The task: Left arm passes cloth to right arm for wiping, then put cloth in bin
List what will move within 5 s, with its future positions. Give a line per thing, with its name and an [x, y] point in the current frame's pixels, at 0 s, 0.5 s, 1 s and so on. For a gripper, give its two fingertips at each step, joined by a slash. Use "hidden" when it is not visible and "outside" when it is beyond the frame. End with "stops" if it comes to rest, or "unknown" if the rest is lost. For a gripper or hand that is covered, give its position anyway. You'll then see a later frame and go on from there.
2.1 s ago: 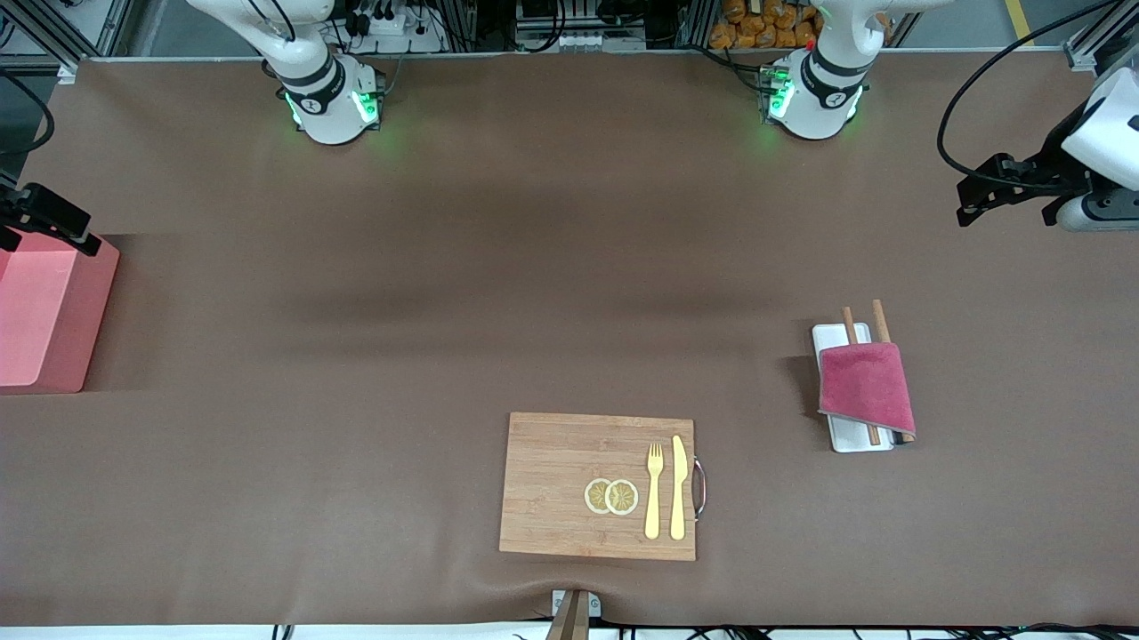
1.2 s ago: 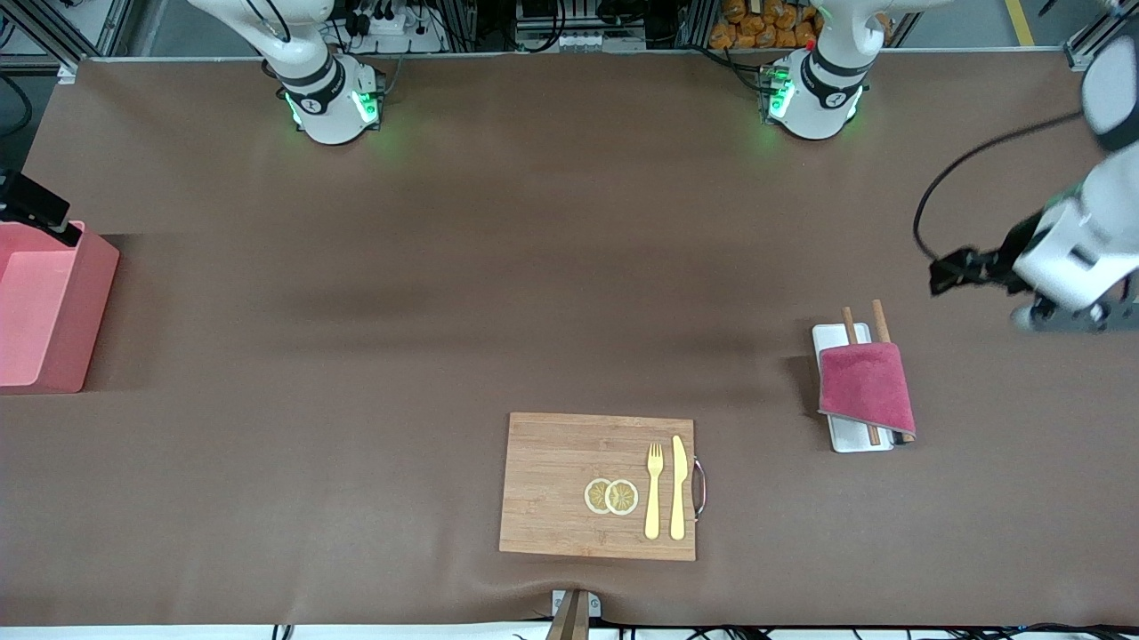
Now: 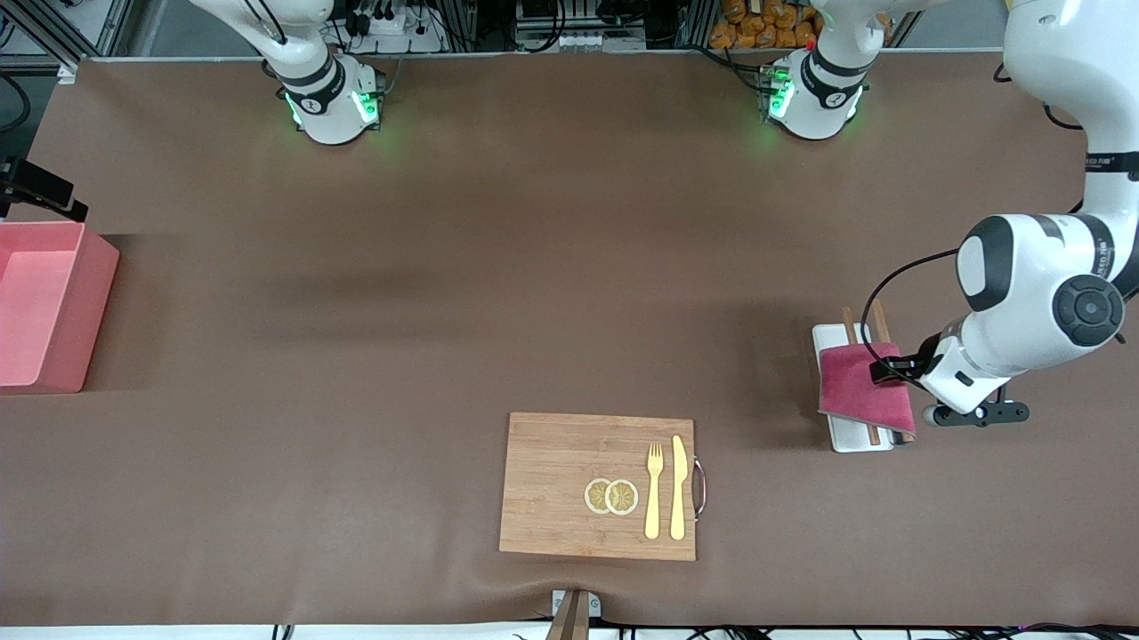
pink cloth: [867, 386] [867, 386] [867, 386] [868, 388] [870, 391] [762, 366] [653, 340] [551, 321] [525, 318] [499, 316] [489, 315]
robot's left gripper: [877, 378]/[922, 376] [883, 378]/[909, 376] [889, 378]/[902, 377] [897, 380]/[899, 379] [891, 381]/[893, 381] [842, 370]/[844, 371] [675, 324]/[677, 324] [531, 294]/[533, 294] [475, 289]/[477, 289] [470, 296]/[471, 296] [469, 296]/[471, 296]
robot's right gripper: [10, 211]/[82, 216] [18, 212]/[89, 216] [32, 231]/[101, 235] [32, 232]/[101, 236] [28, 226]/[96, 231] [35, 214]/[101, 221] [172, 186]/[223, 215] [316, 226]/[352, 270] [390, 254]/[419, 303] [442, 254]/[465, 308] [484, 277]/[491, 295]

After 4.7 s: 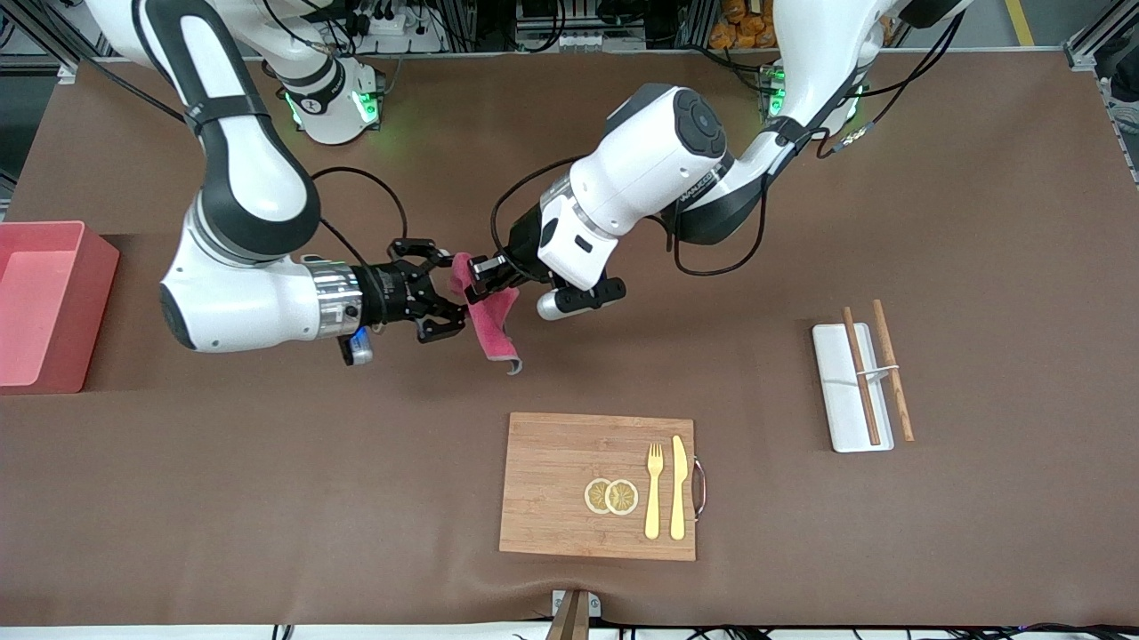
pink cloth: [489, 315] [489, 315] [489, 326] [485, 341] [390, 361] [224, 375] [166, 380] [259, 374] [397, 350] [441, 342] [366, 335]
robot's left gripper: [469, 296]/[471, 296] [469, 297]/[472, 296] [489, 308]/[519, 300] [697, 318]/[753, 305] [852, 320]/[908, 303] [890, 306]/[954, 292] [956, 278]/[1028, 268] [954, 263]/[1027, 254] [949, 263]/[1022, 254] [936, 260]/[1009, 254] [932, 258]/[1006, 253]
robot's right gripper: [467, 259]/[484, 305] [485, 287]/[485, 289] [463, 298]/[464, 299] [458, 328]/[459, 329] [348, 367]/[349, 368] [173, 380]/[175, 380] [93, 389]/[94, 388] [244, 374]/[245, 374] [380, 347]/[381, 347] [452, 324]/[453, 324] [335, 328]/[336, 328]

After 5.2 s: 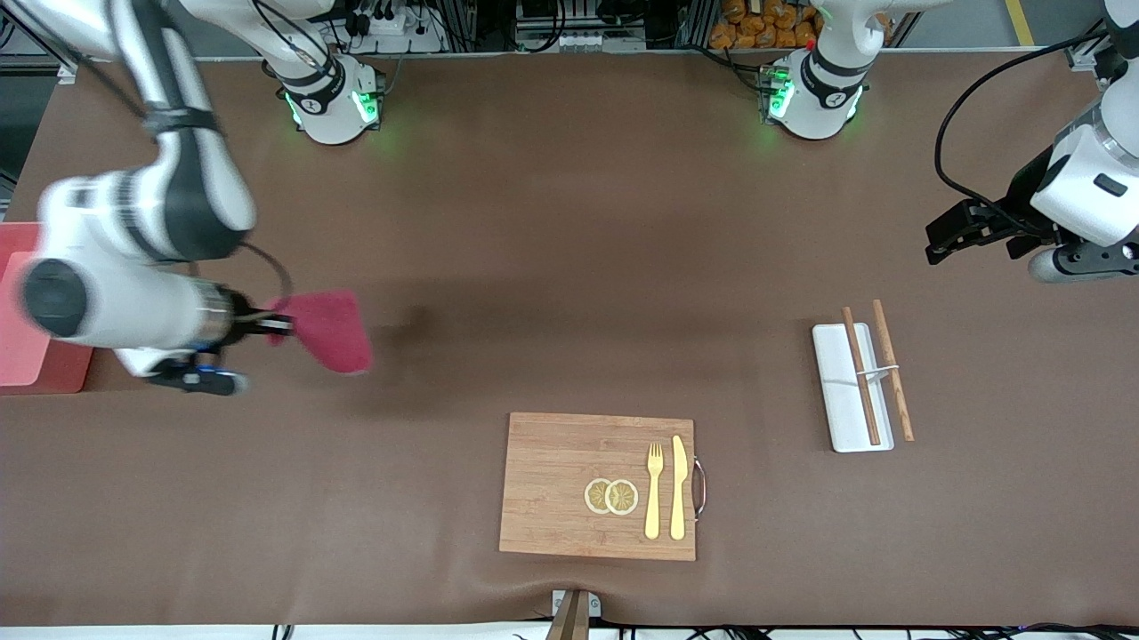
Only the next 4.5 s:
pink cloth: [327, 331] [101, 309] [11, 288] [9, 319] [23, 309] [23, 309] [23, 309] [23, 309] hidden [23, 309]
robot's left gripper: [932, 258]/[1006, 252] [939, 254]/[1014, 247] [942, 252]/[1016, 245] [940, 252]/[1015, 246] [940, 252]/[1014, 246] [940, 252]/[1015, 246] [940, 253]/[1014, 246] [946, 250]/[1020, 243] [954, 236]/[1028, 227] [952, 234]/[1026, 226]
robot's right gripper: [285, 324]/[286, 325] [69, 306]/[70, 305] outside outside outside outside outside/[18, 300] [92, 326]/[158, 320] [168, 294]/[231, 292] [132, 239]/[195, 243]

